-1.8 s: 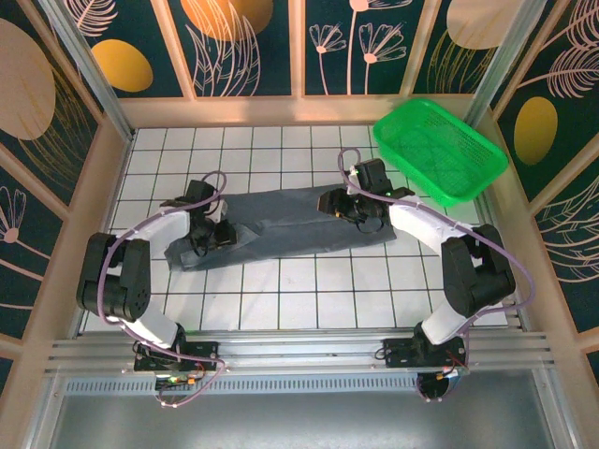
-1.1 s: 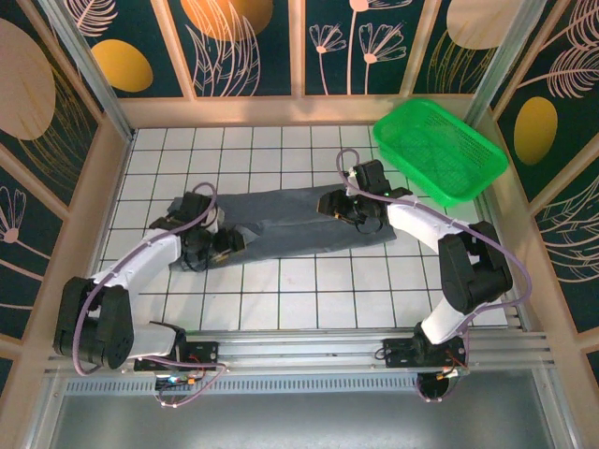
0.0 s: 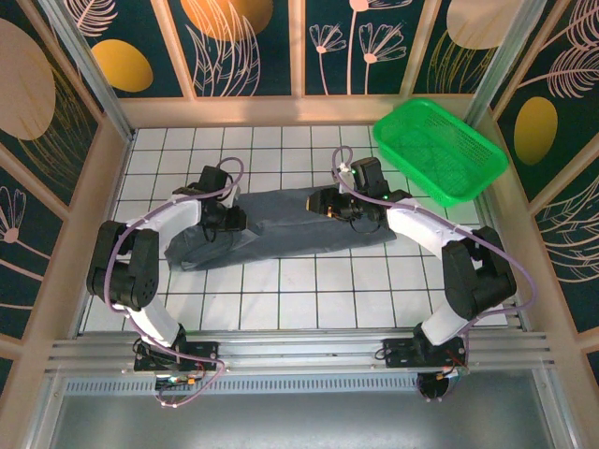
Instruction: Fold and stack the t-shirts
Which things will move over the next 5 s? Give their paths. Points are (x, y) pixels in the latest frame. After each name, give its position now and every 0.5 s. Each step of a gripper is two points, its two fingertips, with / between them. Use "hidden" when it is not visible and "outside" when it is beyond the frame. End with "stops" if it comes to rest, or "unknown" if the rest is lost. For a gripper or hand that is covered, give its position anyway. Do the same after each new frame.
dark gray t-shirt: (278, 225) (278, 225) (278, 225) (277, 227) (277, 227) (277, 227) (277, 227) (277, 227) (278, 226) (284, 222) (291, 217)
robot's left gripper: (235, 225)/(242, 225) (242, 228)/(242, 228) (245, 248)/(245, 247) (250, 256)/(250, 256) (233, 246)/(239, 238) (186, 244)/(190, 239) (188, 244)/(190, 241) (185, 231)/(185, 231) (181, 200)/(182, 200) (174, 210)/(185, 203) (217, 244)/(223, 237)
robot's right gripper: (308, 206)/(320, 210) (308, 206)/(320, 210) (308, 208)/(320, 211) (308, 209)/(320, 213) (304, 213)/(316, 217) (286, 224)/(298, 225) (286, 223)/(298, 225) (286, 223)/(299, 225) (286, 218)/(299, 220) (321, 208)/(331, 210) (360, 198)/(368, 200)

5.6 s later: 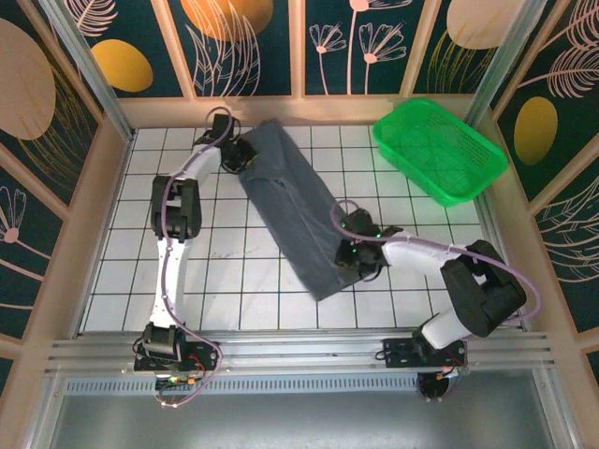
dark gray t-shirt: (299, 211) (305, 220) (305, 221) (303, 221) (301, 221) (299, 208) (297, 193) (297, 186) stops
robot's left gripper: (250, 162)/(253, 157) (272, 161)/(281, 151) (264, 249)/(277, 242) (272, 304)/(286, 297) (283, 310)/(287, 308) (280, 294)/(281, 293) (275, 221)/(275, 221) (273, 189)/(274, 189) (263, 185)/(275, 173) (256, 239)/(266, 227) (266, 248)/(275, 236)
robot's right gripper: (342, 260)/(351, 263) (317, 264)/(333, 267) (355, 289)/(372, 293) (353, 292)/(353, 292) (345, 300)/(345, 300) (340, 285)/(341, 285) (333, 211)/(333, 211) (329, 180)/(329, 181) (322, 169)/(338, 176) (331, 214)/(349, 220) (328, 229)/(343, 236)

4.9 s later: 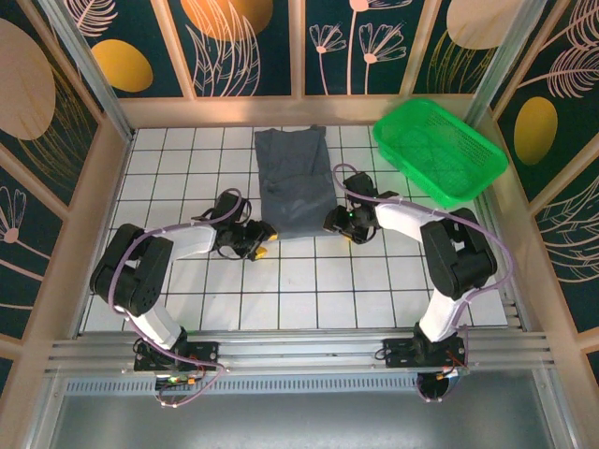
dark gray t-shirt: (297, 184) (295, 182) (292, 166) (291, 205) (292, 216) (294, 201) (294, 197) (295, 194) (295, 192) (295, 192) (258, 183)
robot's left gripper: (266, 250)/(275, 238) (273, 235)/(274, 233) (268, 174)/(268, 174) (260, 259)/(260, 258) (258, 266)/(258, 266) (259, 205)/(259, 204) (261, 182)/(261, 182) (260, 172)/(264, 167) (257, 198)/(266, 185) (310, 228)/(318, 209) (311, 211)/(311, 210)
robot's right gripper: (328, 228)/(343, 235) (332, 229)/(336, 231) (328, 177)/(328, 177) (325, 251)/(326, 251) (325, 269)/(325, 269) (328, 198)/(328, 198) (326, 170)/(327, 170) (322, 160)/(328, 164) (338, 172)/(352, 180) (350, 201)/(363, 210) (356, 196)/(367, 205)

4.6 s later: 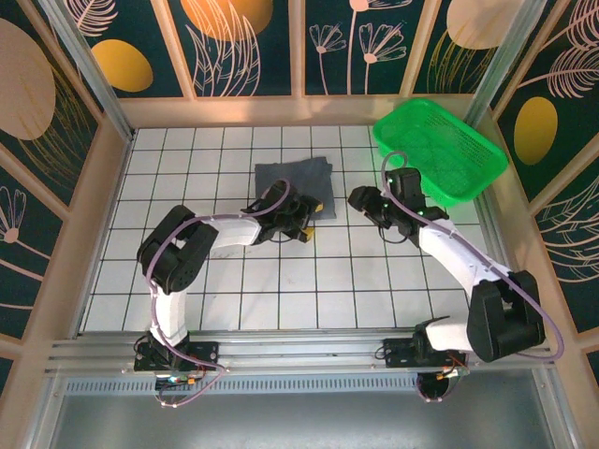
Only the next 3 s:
dark gray t-shirt: (295, 192) (253, 181) (211, 170) (177, 162) stops
robot's left gripper: (313, 228)/(319, 208) (305, 207)/(305, 207) (206, 186)/(207, 186) (187, 189)/(191, 183) (170, 200)/(186, 175) (144, 234)/(172, 217) (150, 213)/(181, 203)
robot's right gripper: (351, 199)/(363, 208) (356, 197)/(368, 206) (349, 194)/(361, 202) (341, 187)/(354, 196) (381, 171)/(404, 187) (401, 214)/(433, 223) (406, 204)/(438, 210)

